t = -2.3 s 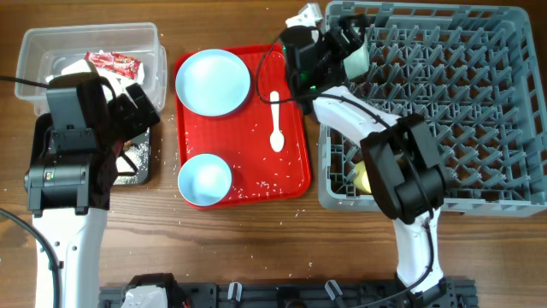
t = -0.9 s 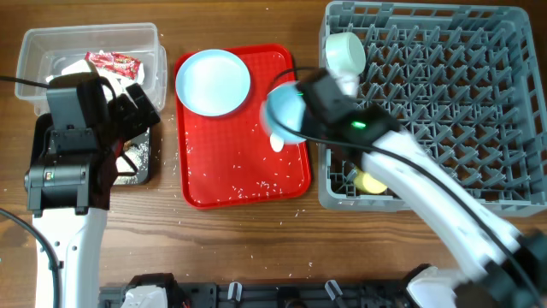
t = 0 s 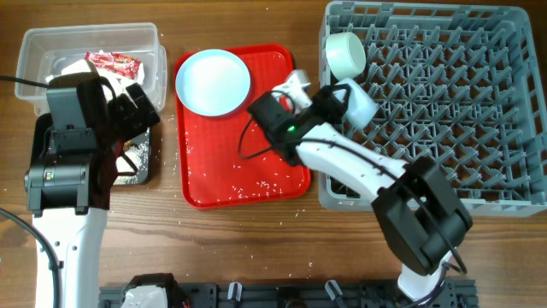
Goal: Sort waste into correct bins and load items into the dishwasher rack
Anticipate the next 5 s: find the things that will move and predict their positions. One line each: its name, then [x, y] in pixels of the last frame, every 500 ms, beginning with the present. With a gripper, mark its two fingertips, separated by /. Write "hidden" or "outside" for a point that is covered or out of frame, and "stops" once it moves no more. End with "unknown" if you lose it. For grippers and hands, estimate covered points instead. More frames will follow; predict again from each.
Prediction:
light blue bowl: [356, 104] [352, 109] [349, 114] [345, 119] stops
light blue plate: [213, 82] [214, 83] [215, 84] [216, 85] [253, 79] [316, 47] [408, 49] [396, 59] stops
robot's right gripper: [339, 99]/[352, 85] [216, 93]/[250, 70] [234, 68]/[260, 70] [246, 91]/[262, 91] [262, 110]/[263, 110] [364, 41]/[365, 41] [462, 23]/[463, 23] [407, 39]/[426, 36] [334, 33]/[368, 32] [265, 127]/[285, 128] [273, 139]/[287, 141]

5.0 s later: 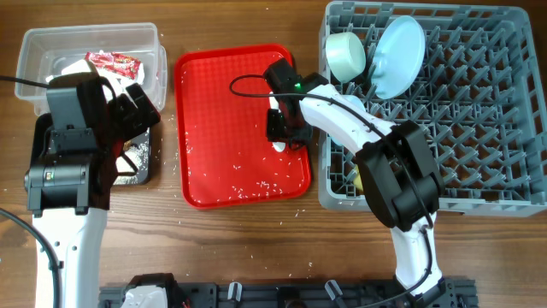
white plastic spoon: [276, 122] hidden hidden hidden hidden hidden [382, 159] stops
robot's right gripper: [273, 139]/[287, 141] [279, 141]/[280, 141] [293, 115]/[294, 115] [369, 133]/[370, 134] [366, 145]/[366, 148] [360, 132]/[364, 142] [369, 109]/[408, 122] [387, 125]/[439, 142] [411, 130]/[469, 133] [404, 146]/[459, 138] [381, 158]/[427, 151]

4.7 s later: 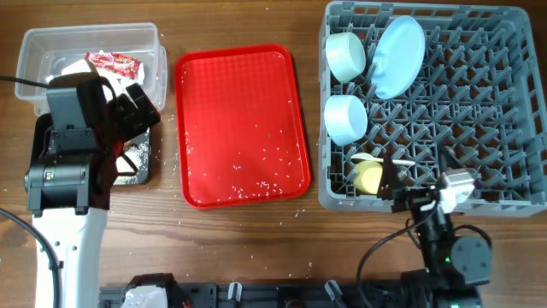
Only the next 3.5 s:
robot's left gripper: [95, 119]/[142, 95] [95, 119]/[142, 95] [95, 119]/[142, 95] [104, 101]/[153, 86] [142, 156]/[185, 155] [147, 163]/[189, 162] stops
robot's right gripper: [388, 152]/[438, 145] [385, 158]/[430, 154] stops

